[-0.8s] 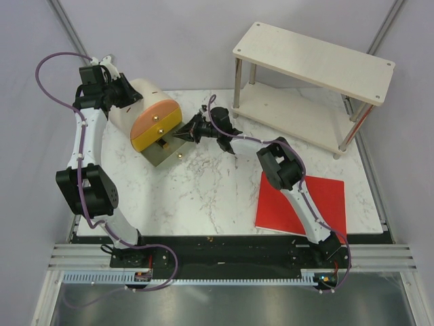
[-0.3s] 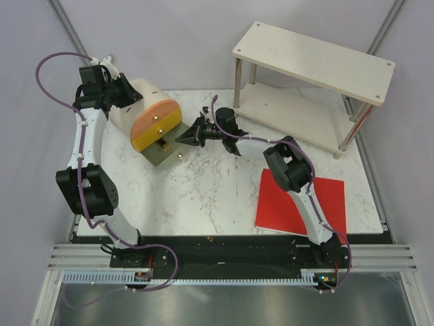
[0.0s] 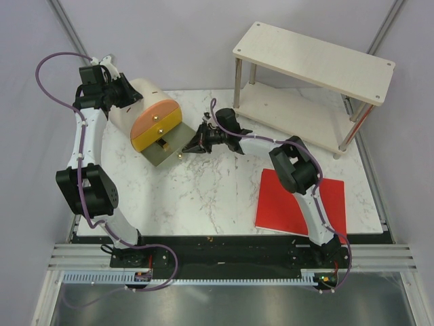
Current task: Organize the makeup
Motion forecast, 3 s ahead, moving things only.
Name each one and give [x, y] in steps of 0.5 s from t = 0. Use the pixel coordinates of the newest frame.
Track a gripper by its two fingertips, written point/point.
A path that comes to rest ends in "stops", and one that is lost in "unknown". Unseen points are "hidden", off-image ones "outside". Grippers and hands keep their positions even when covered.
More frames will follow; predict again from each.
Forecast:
gray-green drawer with gold knob: [167, 144] [167, 144] [162, 139] [158, 135] stops
robot's left gripper: [141, 97]/[142, 96] [142, 97]/[143, 96] [142, 97]/[143, 96] [142, 96]/[143, 96] [141, 99]/[143, 98] [144, 111]/[157, 107] [174, 132]/[190, 132]
robot's right gripper: [183, 151]/[183, 151] [182, 149]/[182, 149] [172, 143]/[172, 143] [166, 139]/[167, 139] [184, 140]/[185, 142] [214, 113]/[228, 118] [263, 130]/[287, 131]

